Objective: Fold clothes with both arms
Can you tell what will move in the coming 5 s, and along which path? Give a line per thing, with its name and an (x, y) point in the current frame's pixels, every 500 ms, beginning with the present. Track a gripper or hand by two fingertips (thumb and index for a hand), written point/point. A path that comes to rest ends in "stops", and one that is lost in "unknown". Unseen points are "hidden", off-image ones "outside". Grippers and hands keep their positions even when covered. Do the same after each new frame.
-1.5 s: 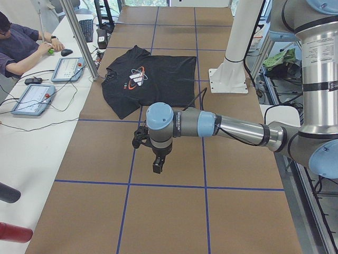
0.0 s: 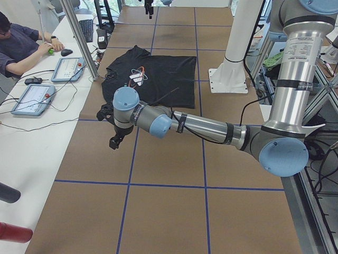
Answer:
robot's right gripper: (151, 19)/(147, 15) (144, 33)/(140, 29) (139, 39)/(136, 34) (137, 42)/(135, 38) (138, 45)/(136, 41) (137, 48)/(136, 44) (137, 48)/(136, 45) (136, 46)/(136, 46) (132, 44)/(132, 44) (130, 50)/(130, 50) (128, 56)/(128, 56)

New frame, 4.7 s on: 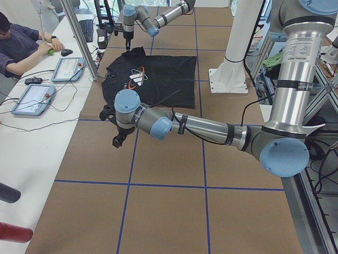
hand on the right: (54, 48)/(57, 51) (54, 48)/(57, 51) (54, 48)/(57, 51) (54, 48)/(57, 51) (54, 48)/(57, 51) (54, 48)/(57, 51) (53, 48)/(57, 51) (53, 48)/(57, 51) (53, 48)/(57, 51) (52, 44)/(55, 47) (50, 41)/(53, 44)
robot's left gripper: (120, 144)/(131, 130) (120, 144)/(132, 130) (120, 144)/(132, 130) (120, 143)/(131, 129) (118, 133)/(129, 120) (115, 124)/(123, 111) (112, 123)/(118, 111) (116, 122)/(120, 110) (118, 120)/(121, 110) (117, 120)/(119, 112) (117, 119)/(119, 113)
robot's right gripper: (129, 53)/(129, 53) (127, 59)/(127, 59) (128, 62)/(128, 62) (126, 64)/(127, 61) (126, 61)/(127, 54) (135, 49)/(135, 42) (148, 33)/(146, 27) (156, 23)/(153, 18) stops

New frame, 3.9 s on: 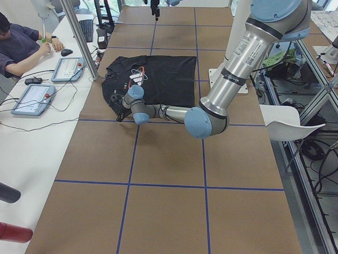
green-handled reacher stick: (44, 29) (42, 29) (40, 30) (38, 31) (39, 35) (39, 38) stops
hand on the left: (46, 43)/(50, 46) (48, 42)/(52, 45) (50, 42)/(54, 45) (47, 40)/(51, 43) (24, 33)/(27, 35) (8, 28)/(10, 29) (11, 27)/(14, 28) stops
hand on the right: (53, 48)/(57, 51) (52, 45)/(55, 48) (50, 41)/(54, 45) (49, 39)/(53, 42) (50, 41)/(54, 44) stops
robot's left gripper: (118, 120)/(121, 109) (117, 120)/(119, 112) (117, 119)/(119, 113) (118, 120)/(120, 113) (119, 119)/(120, 114) (120, 117)/(120, 116) (117, 115)/(117, 114) (113, 103)/(113, 103) (123, 88)/(123, 88) (128, 82)/(128, 82) (125, 82)/(125, 82)

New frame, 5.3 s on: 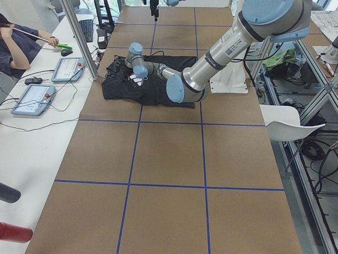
robot's left gripper: (124, 81)/(124, 80) (125, 80)/(124, 74) (133, 84)/(134, 73) (145, 90)/(146, 79) (163, 95)/(164, 84) (180, 104)/(181, 93) (191, 109)/(192, 98) (194, 108)/(195, 100) stops
robot's right gripper: (156, 21)/(153, 16) (156, 22)/(153, 17) (157, 28)/(156, 23) (162, 36)/(162, 31) (176, 40)/(175, 35) (188, 44)/(187, 38) (193, 46)/(192, 40) stops

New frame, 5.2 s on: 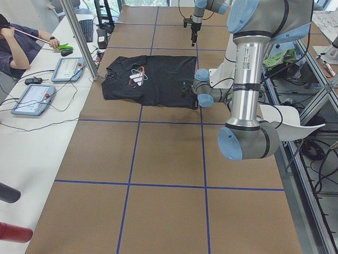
robot's left gripper: (193, 109)/(194, 102) (193, 108)/(194, 103) (193, 105)/(193, 105) (193, 104)/(193, 104) (193, 101)/(193, 101) stops
robot's right gripper: (193, 46)/(192, 40) (193, 46)/(192, 40) (193, 46)/(193, 40) (193, 48)/(192, 42) (193, 54)/(193, 48) (194, 58)/(194, 53) (195, 58)/(195, 54) (197, 58)/(196, 55) stops

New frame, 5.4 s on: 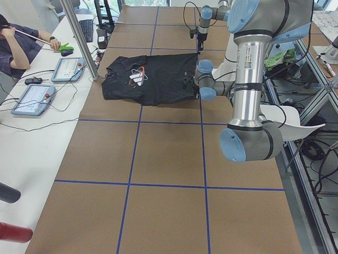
black printed T-shirt: (151, 79) (163, 78) (166, 78) (167, 79) (167, 79) (164, 79) (162, 79) (159, 78) stops
robot's left gripper: (194, 96)/(194, 96) (207, 92)/(207, 91) (220, 84)/(220, 84) (212, 84)/(212, 84) (195, 78)/(195, 78) (176, 75)/(176, 75) (161, 76)/(161, 76) (149, 77)/(149, 77) (139, 80)/(139, 80) (132, 86)/(132, 86) (130, 93)/(130, 92)
robot's right gripper: (199, 54)/(199, 54) (213, 47)/(213, 47) (223, 40)/(223, 40) (212, 35)/(212, 35) (201, 31)/(201, 31) (191, 34)/(191, 34) (180, 34)/(180, 34) (166, 33)/(166, 33) (157, 36)/(157, 36) (152, 40)/(152, 40) (152, 43)/(152, 43)

